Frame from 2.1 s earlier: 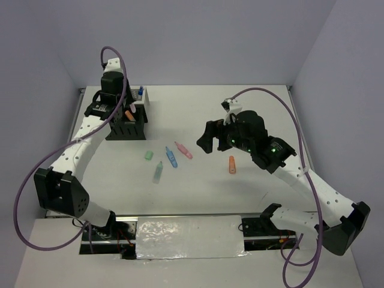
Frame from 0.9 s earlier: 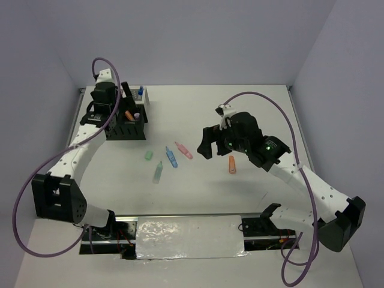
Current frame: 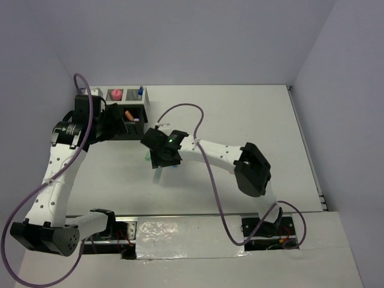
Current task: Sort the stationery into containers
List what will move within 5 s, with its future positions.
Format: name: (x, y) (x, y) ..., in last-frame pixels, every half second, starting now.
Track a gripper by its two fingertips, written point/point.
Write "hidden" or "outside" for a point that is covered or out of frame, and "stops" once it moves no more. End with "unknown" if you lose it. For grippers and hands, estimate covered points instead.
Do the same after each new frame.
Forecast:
green highlighter body: (158, 173) hidden hidden hidden hidden (204, 160) (209, 163) (210, 163) (211, 162) (201, 157) (184, 146)
green highlighter cap: (149, 155) hidden hidden hidden (149, 155) (149, 155) (149, 155) (149, 155) (149, 155) (161, 130) (179, 90)
robot's left gripper: (105, 135)/(125, 128) (103, 138)/(125, 131) (108, 139)/(130, 133) (108, 138)/(129, 133) (121, 153)/(141, 148) (139, 149)/(155, 148) (143, 149)/(156, 150) (142, 155)/(155, 156) (147, 154)/(151, 154) (165, 129)/(169, 129) (182, 84)/(180, 86)
robot's right gripper: (158, 166)/(172, 164) (155, 176)/(169, 175) (153, 176)/(165, 175) (160, 176)/(165, 175) (174, 163)/(179, 162) (206, 168)/(211, 167) (210, 168)/(215, 167) (210, 168)/(215, 166) (211, 167)/(216, 165) (205, 166)/(209, 165) (181, 149)/(184, 146)

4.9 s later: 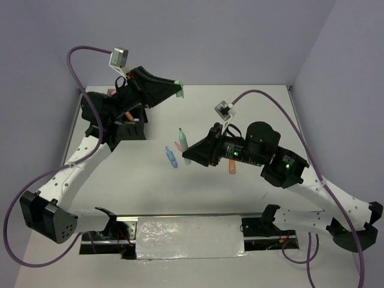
green highlighter body: (184, 147) (183, 136) (180, 129) (180, 129) (181, 132) (184, 128) (183, 121) (175, 109) (177, 102) (176, 103) (175, 106)
green highlighter cap: (179, 89) (173, 97) (179, 101) (179, 100) (180, 98) (180, 99) (181, 100) (173, 92) (175, 84) (173, 85) (172, 88)
robot's left gripper: (181, 83)/(180, 85) (177, 91)/(173, 94) (182, 95)/(180, 97) (182, 95)/(181, 97) (183, 92)/(181, 94) (183, 93)/(181, 95) (184, 95)/(182, 97) (176, 85)/(175, 87) (184, 93)/(183, 96) (185, 95)/(183, 98) (184, 104)/(179, 109)
robot's right gripper: (183, 152)/(186, 149) (182, 142)/(184, 139) (179, 135)/(181, 132) (179, 135)/(181, 131) (180, 137)/(182, 134) (183, 133)/(185, 129) (182, 126)/(184, 123) (173, 114)/(175, 111) (176, 108)/(178, 104) (175, 115)/(180, 102) (175, 115)/(170, 103)

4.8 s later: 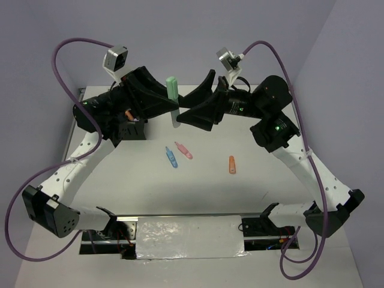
green highlighter body: (175, 106) (175, 107) (175, 108) (175, 105) (183, 103) (192, 104) (189, 102) (183, 101) (181, 103) (186, 105) (188, 104)
green highlighter cap: (172, 88) (173, 89) (172, 90) (172, 87) (180, 86) (188, 88) (186, 87) (181, 85) (183, 87) (188, 89) (189, 88)
robot's left gripper: (182, 99)/(178, 104) (181, 103)/(177, 109) (183, 101)/(180, 106) (187, 82)/(185, 99) (181, 80)/(186, 93) (186, 78)/(188, 87) (189, 79)/(190, 80) (187, 75)/(187, 77) (186, 79)/(188, 81) (193, 89)/(197, 94) (190, 95)/(192, 99)
robot's right gripper: (176, 116)/(176, 102) (174, 114)/(168, 107) (171, 119)/(169, 117) (170, 115)/(169, 113) (182, 110)/(184, 107) (188, 112)/(189, 109) (184, 112)/(185, 109) (177, 104)/(179, 102) (174, 111)/(174, 108) (182, 109)/(183, 106) (182, 112)/(182, 110)

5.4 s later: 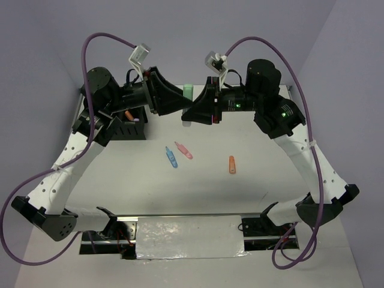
green highlighter body: (187, 108) (177, 105) (163, 99) hidden hidden hidden (129, 116) (130, 117) hidden hidden hidden
green highlighter cap: (188, 92) (176, 90) (160, 84) hidden hidden hidden (125, 111) hidden hidden hidden hidden
orange correction tape: (232, 165) (232, 165) (232, 165) (232, 165) (232, 165) (232, 165) (232, 165) (232, 165) (232, 165) (232, 165) (207, 148)
robot's left gripper: (191, 96)/(193, 101) (191, 96)/(191, 98) (165, 82)/(169, 82) (124, 91)/(129, 90) (123, 93)/(128, 92) (117, 108)/(134, 104) (116, 84)/(136, 77) (117, 114)/(138, 107) (121, 133)/(142, 127) (124, 134)/(145, 128) (131, 132)/(151, 126)
robot's right gripper: (181, 117)/(182, 114) (181, 122)/(181, 119) (202, 118)/(214, 109) (216, 130)/(230, 121) (217, 138)/(230, 127) (214, 137)/(225, 126) (206, 132)/(221, 126) (202, 151)/(217, 147) (227, 167)/(240, 167) (227, 169)/(237, 170) (224, 166)/(229, 166)

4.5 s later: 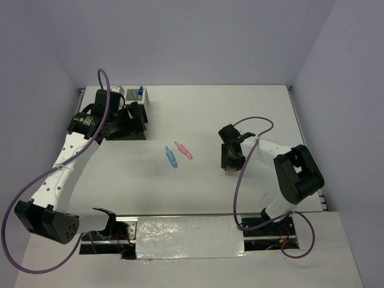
orange correction tape: (232, 165) (206, 147) (188, 132) (181, 125) (122, 112) (116, 113) hidden hidden hidden hidden hidden
pink correction tape: (184, 151) (184, 151) (184, 151) (184, 151) (184, 151) (184, 151) (184, 151) (184, 151) (184, 150) (183, 137) (184, 124)
robot's left gripper: (125, 134)/(145, 128) (134, 131)/(153, 126) (172, 126)/(185, 119) (185, 124)/(186, 124) (119, 106)/(121, 105) (99, 106)/(102, 104) (93, 111)/(111, 102) (105, 121)/(124, 113) (113, 130)/(131, 123) (132, 129)/(148, 123) (171, 116)/(182, 110)
robot's right gripper: (226, 169)/(237, 170) (222, 166)/(227, 166) (186, 139)/(191, 137) (184, 137)/(189, 134) (195, 136)/(213, 130) (200, 143)/(218, 136) (197, 148)/(215, 140) (184, 157)/(198, 148) (187, 156)/(194, 151) (191, 154)/(195, 152) (186, 134)/(190, 132)

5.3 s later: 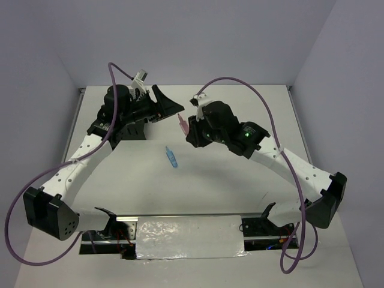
pink correction tape: (184, 126) (184, 122) (183, 119) (175, 107) (176, 111) (177, 112) (177, 112) (181, 117) (181, 121) (171, 119) (169, 117)
robot's left gripper: (175, 112)/(183, 107) (183, 113)/(185, 112) (183, 112)/(183, 112) (175, 100)/(175, 100) (176, 102)/(176, 102) (177, 103)/(177, 103) (177, 103)/(177, 103) (172, 108)/(178, 97) (181, 128)/(184, 110) (179, 122)/(181, 104) (168, 109)/(171, 95)
robot's right gripper: (188, 138)/(192, 136) (187, 132)/(192, 130) (188, 135)/(192, 133) (182, 145)/(199, 137) (188, 120)/(199, 123) (179, 112)/(183, 115) (177, 113)/(178, 113) (181, 119)/(183, 120) (178, 120)/(180, 121) (168, 121)/(170, 121) (171, 122)/(172, 123)

